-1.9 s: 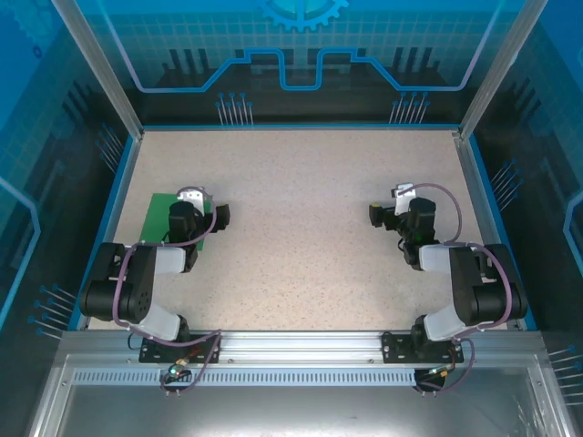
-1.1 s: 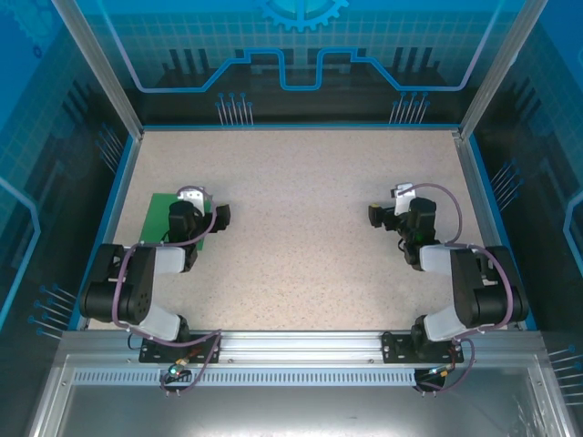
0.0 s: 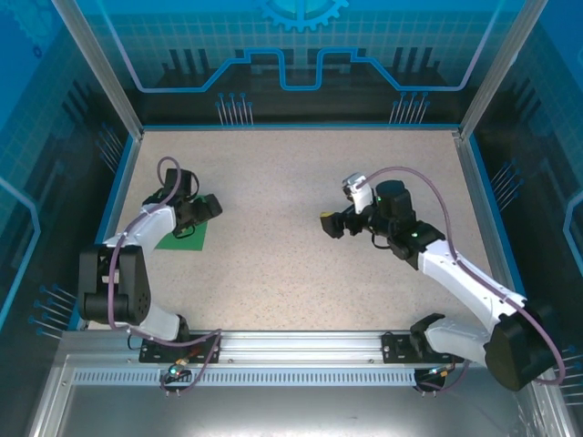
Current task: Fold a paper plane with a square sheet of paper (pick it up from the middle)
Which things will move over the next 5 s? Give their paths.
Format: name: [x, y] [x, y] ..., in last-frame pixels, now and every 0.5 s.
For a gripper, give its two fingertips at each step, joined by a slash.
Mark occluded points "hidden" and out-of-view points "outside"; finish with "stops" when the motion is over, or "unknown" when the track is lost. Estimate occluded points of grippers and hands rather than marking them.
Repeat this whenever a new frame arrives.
green square paper sheet: [177, 221] [177, 221] [179, 220] [187, 221] [195, 226] [200, 228] [200, 228] [206, 227] [214, 229] [236, 234] [268, 237]
robot's left gripper: [186, 224]/[213, 210] [167, 231]/[193, 214] [174, 233]/[199, 217] [187, 233]/[213, 219] [207, 241]/[234, 227] [181, 230]/[207, 212] [187, 243]/[211, 226] [192, 243]/[218, 227] [201, 247]/[227, 234] [215, 249]/[243, 238] [260, 251]/[290, 245]
robot's right gripper: [323, 215]/[348, 197] [303, 216]/[326, 198] [298, 216]/[321, 199] [301, 209]/[324, 194] [306, 205]/[329, 191] [311, 212]/[333, 198] [314, 213]/[336, 197] [311, 217]/[333, 202] [312, 217]/[334, 203] [314, 221]/[336, 205] [317, 233]/[339, 219]

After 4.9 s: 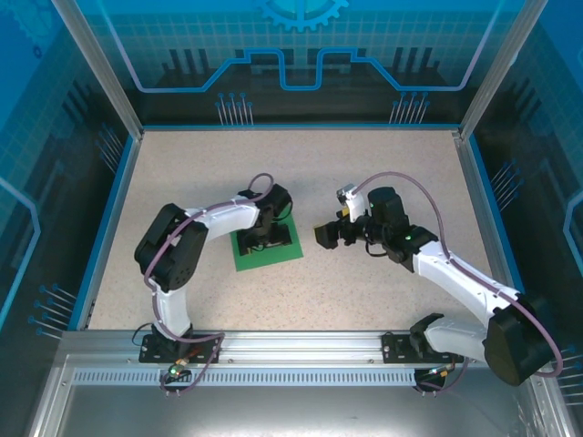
green square paper sheet: [265, 238] [277, 236] [287, 234] [287, 234] [287, 234] [287, 234] [287, 234] [287, 233] [285, 232] [285, 229] [280, 226]
robot's left gripper: [251, 252]/[281, 245] [277, 245]/[308, 241] [241, 233]/[272, 229] [224, 240]/[253, 234] [219, 244]/[247, 235] [219, 247]/[247, 238] stops
robot's right gripper: [315, 229]/[337, 215] [326, 243]/[349, 233] [295, 242]/[322, 234] [276, 240]/[306, 232] [273, 240]/[300, 233] [273, 238]/[300, 231] [275, 238]/[301, 232] [276, 237]/[301, 232] [276, 235]/[296, 231] [282, 233]/[292, 231] [280, 226]/[286, 225]

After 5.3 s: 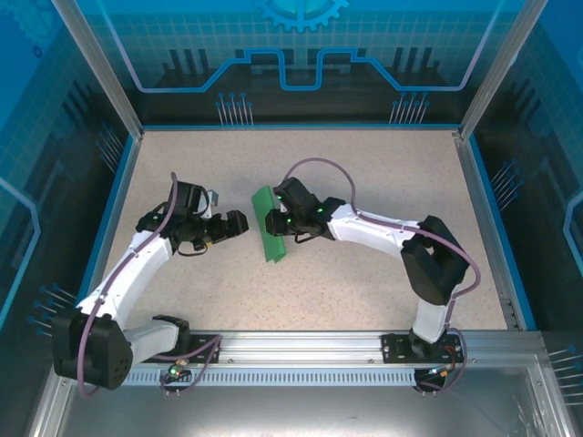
green square paper sheet: [271, 224] [278, 233] [284, 242] [290, 251] [290, 251] [292, 251] stops
robot's left gripper: [217, 238]/[244, 227] [235, 237]/[259, 225] [257, 240]/[279, 229] [268, 241]/[285, 232] [274, 248]/[285, 243] [275, 249]/[286, 244] [277, 248]/[288, 243] [277, 247]/[289, 243] [277, 248]/[289, 243] [277, 243]/[289, 238] [271, 242]/[284, 237]
robot's right gripper: [270, 225]/[276, 225] [280, 238]/[284, 239] [291, 248]/[296, 249] [294, 250]/[299, 251] [294, 250]/[299, 251] [295, 252]/[302, 253] [297, 246]/[308, 246] [300, 246]/[311, 245] stops

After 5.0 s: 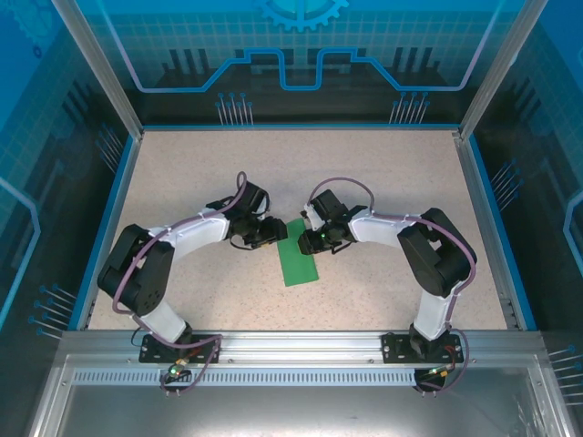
robot's left gripper: [271, 242]/[284, 238] [266, 241]/[280, 236] [266, 242]/[280, 237] [266, 243]/[280, 238] [267, 243]/[281, 239] [274, 245]/[286, 240] [282, 250]/[287, 248] [282, 255]/[287, 254] stops

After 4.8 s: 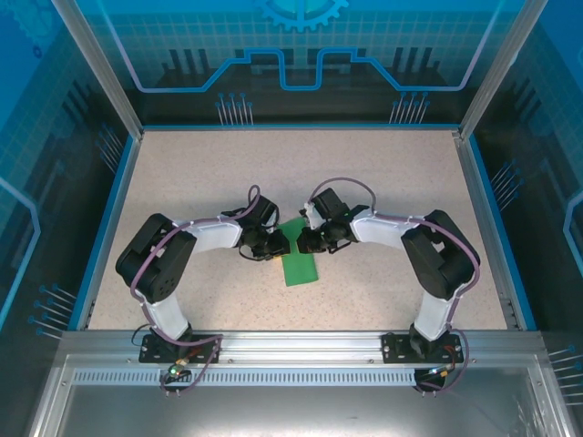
robot's right gripper: [300, 249]/[301, 249] [305, 250]/[306, 250] [305, 250]/[306, 250] [300, 243]/[301, 243] [303, 241]/[303, 241] [301, 231]/[302, 231] [302, 234]/[303, 234] [308, 229]/[309, 229] [298, 223]/[299, 223] [303, 224]/[303, 224] [309, 218]/[310, 218]

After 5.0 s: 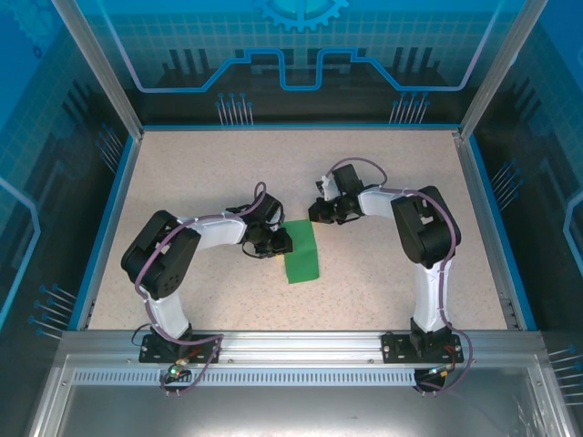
robot's right gripper: [309, 218]/[310, 218] [309, 225]/[310, 225] [308, 247]/[308, 247] [317, 258]/[317, 258] [309, 261]/[309, 261] [313, 269]/[313, 269] [319, 276]/[320, 276] [312, 279]/[312, 279] [324, 283]/[324, 283] [306, 249]/[306, 249] [304, 238]/[304, 238]

